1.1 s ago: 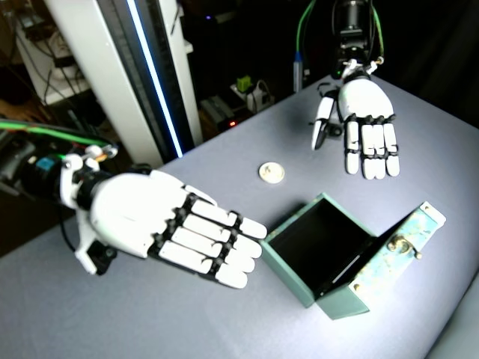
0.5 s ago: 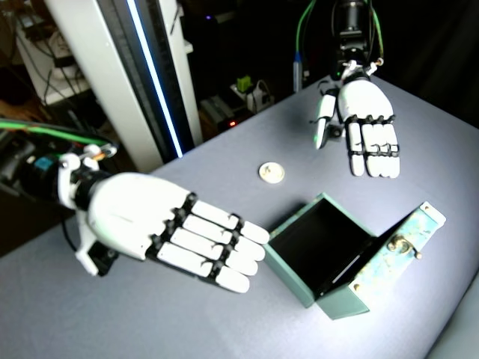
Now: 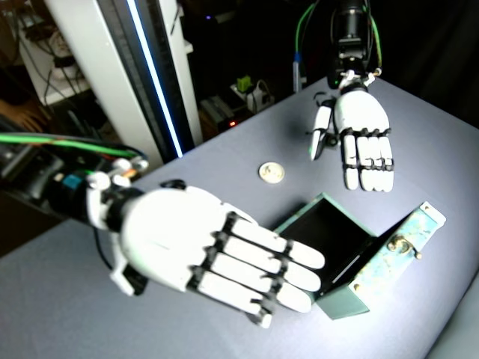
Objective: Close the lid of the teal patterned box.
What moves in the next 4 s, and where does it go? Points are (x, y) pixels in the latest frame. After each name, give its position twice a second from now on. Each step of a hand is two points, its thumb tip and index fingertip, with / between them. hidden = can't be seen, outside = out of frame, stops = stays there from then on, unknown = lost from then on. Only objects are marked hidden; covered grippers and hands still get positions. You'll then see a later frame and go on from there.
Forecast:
teal patterned box lid: (380, 262) (380, 262) (380, 262) (378, 258) (361, 247) (342, 238) (334, 239) (328, 240) (324, 240)
left robot hand: (257, 224)/(323, 262) (292, 234)/(365, 286) (327, 244)/(406, 310) (344, 246)/(407, 316) (327, 234)/(374, 293) (302, 218)/(343, 264) (283, 207)/(320, 246) (258, 195)/(299, 236) (228, 174)/(273, 213)
right robot hand: (312, 159)/(352, 188) (309, 166)/(348, 198) (306, 173)/(344, 208) (307, 177)/(342, 213) (308, 176)/(344, 211) (307, 172)/(344, 203) (304, 165)/(336, 193) (305, 158)/(328, 184) (308, 144)/(340, 163)

